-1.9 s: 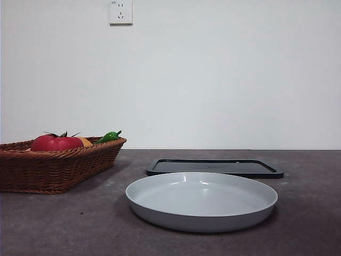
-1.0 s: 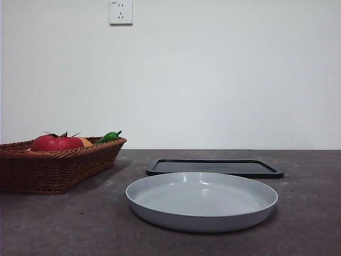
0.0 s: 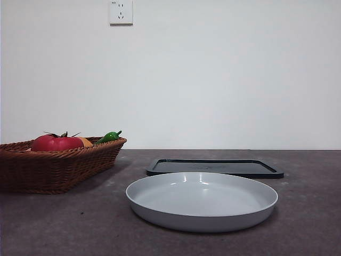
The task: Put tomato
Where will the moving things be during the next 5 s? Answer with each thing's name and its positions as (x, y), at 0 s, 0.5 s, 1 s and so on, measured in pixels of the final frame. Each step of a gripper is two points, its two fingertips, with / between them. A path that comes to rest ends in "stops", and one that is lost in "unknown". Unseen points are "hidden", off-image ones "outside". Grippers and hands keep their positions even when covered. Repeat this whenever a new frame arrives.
red tomato: (57, 155) (57, 155) (57, 155) (56, 155) (61, 134) (122, 84) (186, 120) (192, 174) (189, 178) stops
left gripper: outside outside (63, 81)/(24, 94) (80, 136)/(44, 140) (84, 132)/(50, 134) (141, 74)/(108, 89) (208, 108)/(170, 121) (216, 169)/(179, 169) (210, 159)/(169, 159) (178, 80)/(139, 97) (114, 29)/(77, 56)

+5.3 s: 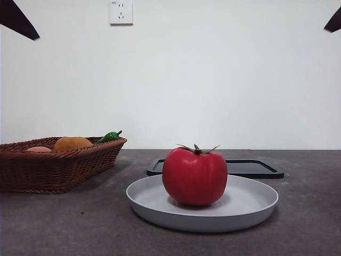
red tomato: (194, 177) (193, 177) (193, 177) (193, 177) (193, 177) (192, 177) (198, 144) (210, 121) (210, 145) (209, 152) (210, 153)
left gripper: (38, 38)/(0, 61) (8, 2)/(0, 27) stops
right gripper: (306, 0)/(326, 30) (252, 5)/(281, 53) (200, 61)/(232, 90) (170, 129)/(210, 140) (164, 164)/(206, 165) (167, 172)/(203, 169) (177, 140)/(209, 137) (193, 117)/(221, 114) (194, 143)/(220, 139) (193, 150)/(222, 147) (192, 148)/(225, 146)

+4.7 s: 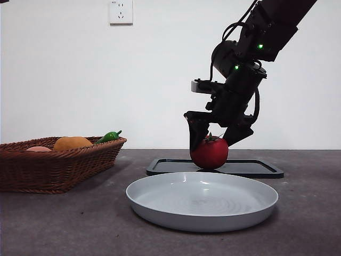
right gripper: (192, 150)/(223, 148) (193, 146)/(227, 146) (203, 116)/(240, 119) (219, 48)/(258, 62) (254, 14)/(292, 27) (277, 0)/(313, 10) outside outside outside outside outside

